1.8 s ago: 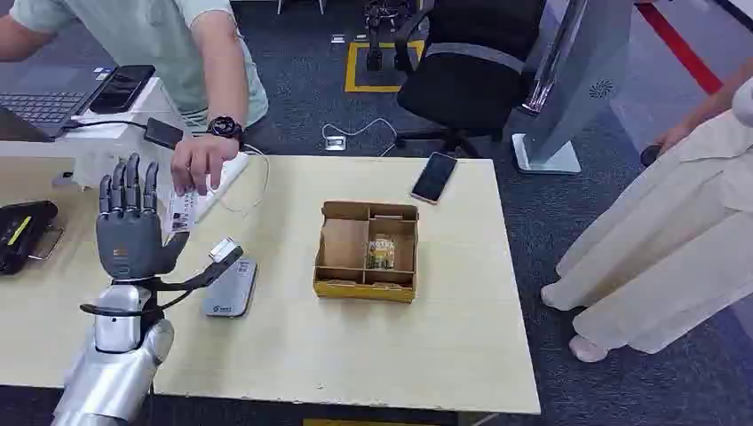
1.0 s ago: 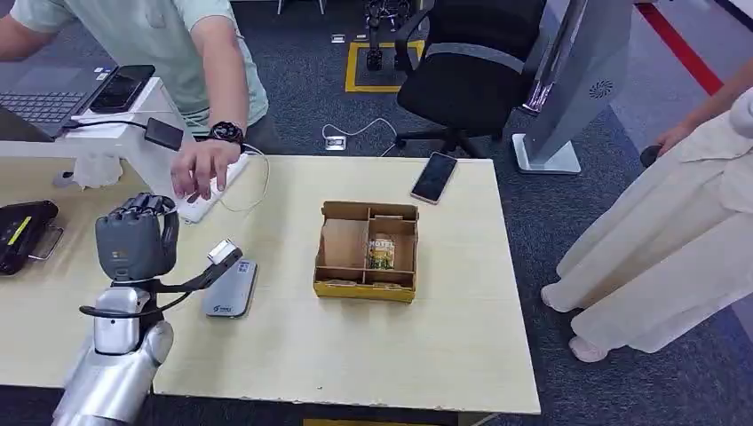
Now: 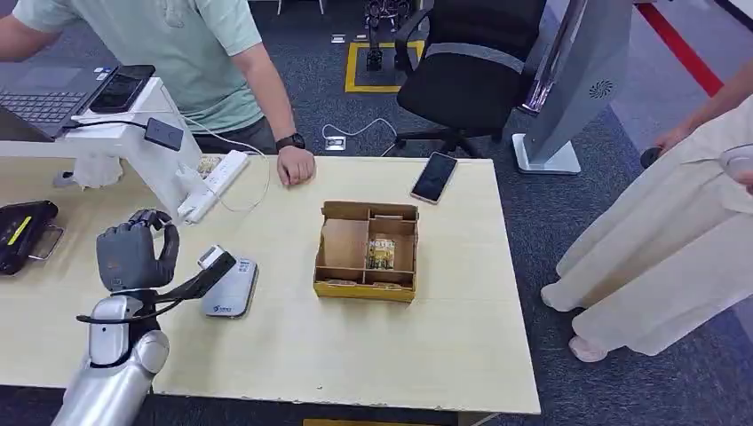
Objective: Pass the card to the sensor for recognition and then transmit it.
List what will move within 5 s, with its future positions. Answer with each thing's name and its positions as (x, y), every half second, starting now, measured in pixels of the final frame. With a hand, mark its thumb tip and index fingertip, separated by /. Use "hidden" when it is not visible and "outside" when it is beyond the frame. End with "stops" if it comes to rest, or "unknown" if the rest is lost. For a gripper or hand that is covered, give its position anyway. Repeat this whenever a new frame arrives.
white ID card: (178, 219) (185, 240) (192, 258) (198, 265) (207, 271) (216, 278) (232, 276) (253, 269) (246, 240) (224, 198) (214, 177)
gray card reader: (231, 287) (231, 287) (231, 287) (231, 287) (232, 287) (233, 287) (240, 286) (253, 283) stops
robot hand: (169, 226)/(165, 217) (175, 243)/(171, 234) (181, 258)/(176, 249) (187, 265)/(181, 256) (195, 273)/(188, 265) (202, 281)/(195, 273) (217, 280)/(211, 272) (239, 274)/(233, 265) (237, 246)/(231, 235) (217, 209)/(210, 197) (207, 188)/(199, 177)
human hand with watch on the left: (284, 184)/(293, 182) (284, 184)/(293, 182) (284, 184)/(293, 182) (284, 184)/(293, 182) (284, 184)/(294, 182) (285, 184)/(294, 182) (285, 184)/(294, 182) (286, 184)/(295, 182) (285, 183)/(292, 185) (243, 162)/(255, 171) (218, 152)/(228, 162)
human hand with white controller on the right: (746, 165)/(735, 178) outside outside outside outside (692, 135)/(664, 166) (694, 121)/(666, 150) (697, 97)/(669, 125) (706, 78)/(678, 104) (710, 56)/(682, 79) (718, 42)/(690, 65)

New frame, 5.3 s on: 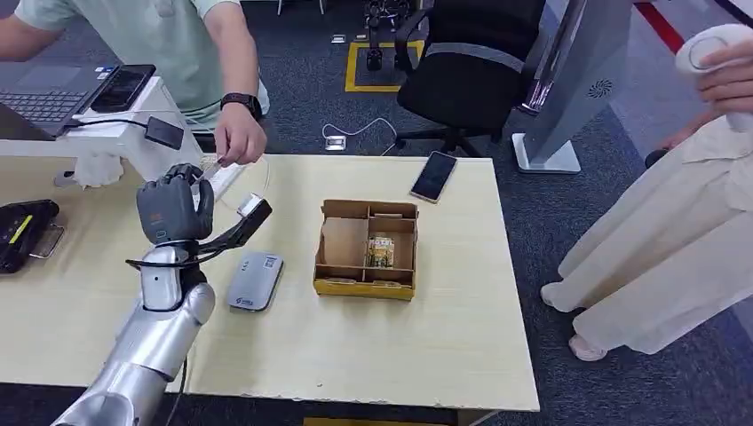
white ID card: (213, 171) (215, 169) (279, 179) stops
robot hand: (205, 181)/(198, 171) (208, 182)/(202, 172) (211, 188)/(151, 125) (209, 187)/(135, 133) (194, 224)/(138, 168) (186, 247)/(138, 190) (197, 265)/(161, 209) (218, 284)/(198, 228) (239, 300)/(234, 244) (260, 307)/(260, 250) (280, 314)/(287, 257)
human hand with watch on the left: (221, 157)/(226, 164) (225, 158)/(231, 166) (286, 166)/(294, 174) (286, 180)/(295, 182) stops
human hand with white controller on the right: (726, 40)/(699, 64) (747, 47)/(727, 78) outside outside outside outside outside outside (731, 120)/(714, 134) (716, 115)/(699, 128) (701, 110)/(684, 122)
human hand with black controller on the right: (661, 146)/(665, 158) (660, 146)/(665, 158) (660, 145)/(665, 158) (658, 146)/(662, 158) (653, 141)/(657, 155) (644, 139)/(647, 154) (644, 139)/(647, 154) (646, 140)/(650, 154) stops

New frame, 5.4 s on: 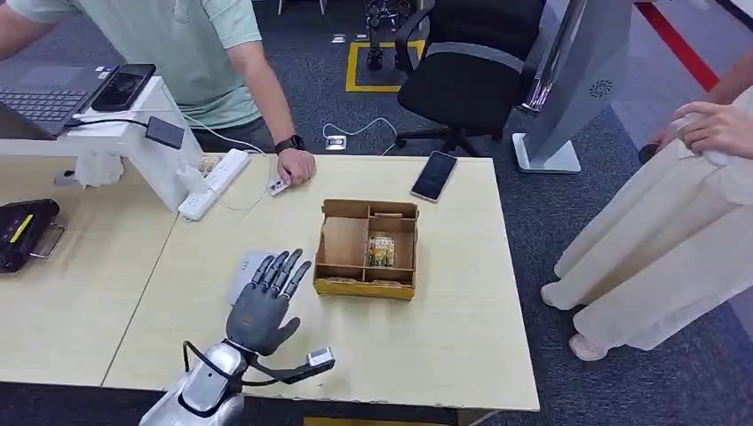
yellow hotel key card: (339, 282) (339, 282) (339, 282) (339, 282) (339, 282) (339, 282) (339, 282) (339, 282) (339, 281) (339, 278) (337, 266)
robot hand: (296, 319)/(308, 262) (309, 318)/(320, 261) (314, 317)/(321, 257) (319, 314)/(320, 251) (330, 305)/(327, 241) (336, 303)/(334, 239) (334, 303)/(337, 241) (335, 297)/(338, 255) (337, 291)/(339, 265) (337, 285)/(339, 268) (333, 272)/(336, 258)
human hand with white controller on the right: (689, 106)/(672, 118) (695, 97)/(675, 110) (695, 88)/(673, 101) (692, 81)/(669, 93) (686, 79)/(663, 90) (677, 84)/(654, 94) (677, 83)/(653, 94) (680, 83)/(656, 95) (686, 66)/(660, 79) (694, 34)/(667, 49) (701, 7)/(674, 19)

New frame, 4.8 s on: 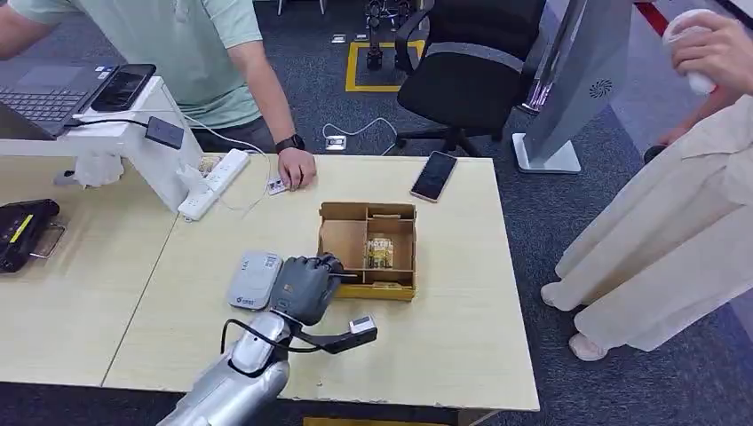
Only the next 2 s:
white ID card: (280, 185) (280, 186) (285, 178) (270, 163) (254, 149)
yellow hotel key card: (339, 277) (316, 227) (279, 172) (261, 156) (244, 139)
robot hand: (337, 281)/(339, 269) (313, 232)/(313, 220) (277, 182)/(275, 171) (257, 166)/(255, 154) (238, 150)/(235, 138)
human hand with watch on the left: (286, 185)/(294, 188) (285, 185)/(293, 188) (284, 161)/(295, 171) (266, 148)/(273, 157) (248, 135)/(251, 144)
human hand with white controller on the right: (699, 15)/(671, 32) (700, 1)/(676, 12) (680, 1)/(659, 15) (668, 1)/(648, 13) (656, 0)/(636, 11)

